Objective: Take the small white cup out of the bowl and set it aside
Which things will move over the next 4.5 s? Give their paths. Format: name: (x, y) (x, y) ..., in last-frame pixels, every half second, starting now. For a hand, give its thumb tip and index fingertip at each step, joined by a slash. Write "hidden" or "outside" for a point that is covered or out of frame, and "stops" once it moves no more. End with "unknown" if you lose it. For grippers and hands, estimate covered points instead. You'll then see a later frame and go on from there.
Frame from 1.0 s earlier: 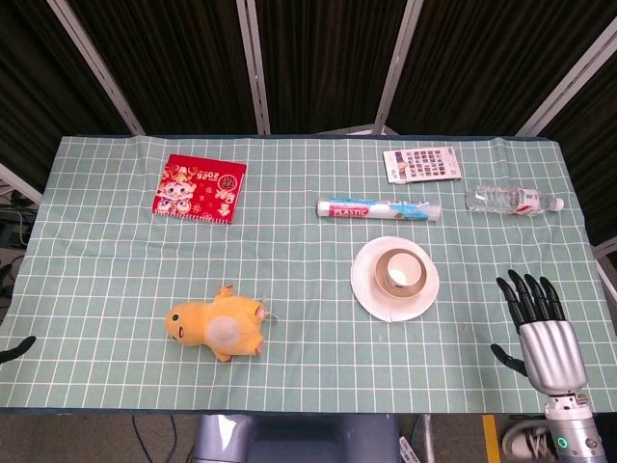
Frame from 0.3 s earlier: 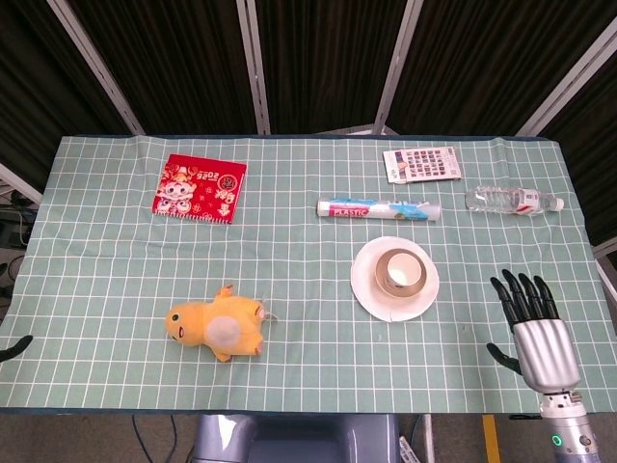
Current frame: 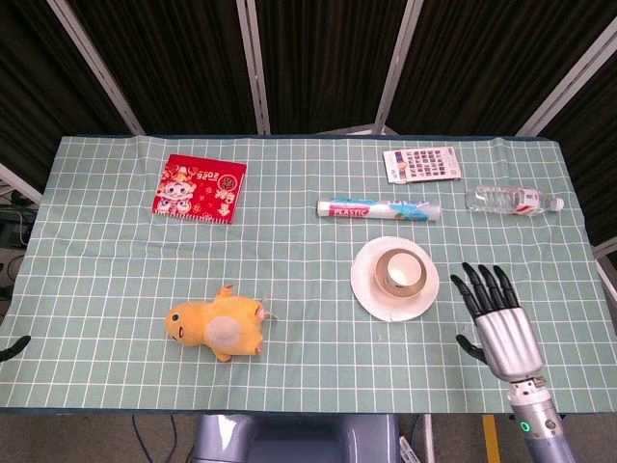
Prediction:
small white paper cup: (403, 271) (403, 271) (403, 271) (403, 271) (402, 272) (409, 264) (473, 252) (493, 265) (494, 273) (495, 275)
right robot hand: (458, 337)/(453, 277) (407, 307)/(403, 283) (409, 296)/(406, 277) (409, 291)/(408, 282) (406, 289)/(404, 285) (418, 277)/(416, 272) (483, 264)/(482, 259) (502, 274)/(502, 269) (501, 287)/(501, 282) (495, 303)/(504, 255)

